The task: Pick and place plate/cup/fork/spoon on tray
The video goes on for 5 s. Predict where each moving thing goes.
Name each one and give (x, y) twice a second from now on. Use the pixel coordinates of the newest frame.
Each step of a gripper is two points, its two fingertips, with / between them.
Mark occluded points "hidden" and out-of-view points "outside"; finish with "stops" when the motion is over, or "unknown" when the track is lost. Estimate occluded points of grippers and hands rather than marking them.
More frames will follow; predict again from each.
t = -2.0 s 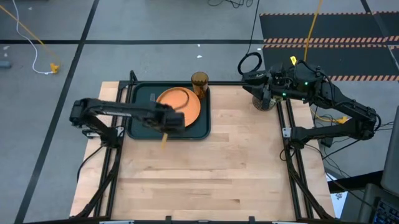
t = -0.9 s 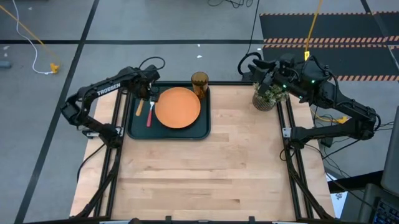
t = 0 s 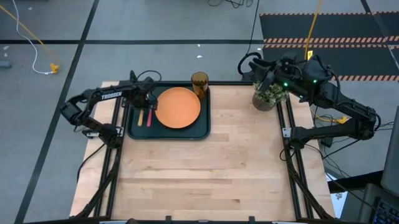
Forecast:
robot's left gripper: (142, 109)/(144, 109) (140, 111)/(142, 111) (141, 110)/(143, 110) (140, 110)/(146, 110) (140, 97)/(145, 97) (148, 90)/(152, 91) (161, 95)/(161, 95) (164, 96)/(164, 96) (169, 103)/(169, 103) (169, 106)/(169, 106) (170, 107)/(170, 107)
robot's right gripper: (250, 61)/(254, 58) (250, 61)/(254, 58) (250, 61)/(254, 58) (250, 61)/(254, 58) (248, 66)/(251, 62) (244, 78)/(245, 78) (242, 94)/(242, 94) (241, 102)/(241, 102) (240, 112)/(240, 112) (243, 115)/(243, 115) (247, 115)/(247, 115)

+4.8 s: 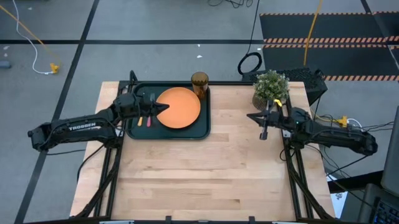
robot's left gripper: (170, 107)/(170, 107) (171, 111)/(171, 111) (171, 113)/(171, 113) (171, 114)/(171, 114) (171, 113)/(171, 113) (171, 112)/(171, 112) (171, 112)/(171, 112) (171, 113)/(171, 113) (172, 116)/(172, 116) (171, 129)/(171, 129) (168, 138)/(168, 138)
robot's right gripper: (246, 114)/(246, 114) (247, 117)/(247, 117) (247, 118)/(247, 117) (252, 117)/(252, 117) (249, 124)/(249, 124) (249, 133)/(249, 133) stops

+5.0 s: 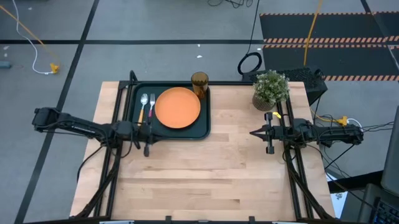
robot's left gripper: (168, 138)/(168, 138) (164, 134)/(164, 134) (159, 134)/(159, 134) (156, 133)/(156, 133) stops

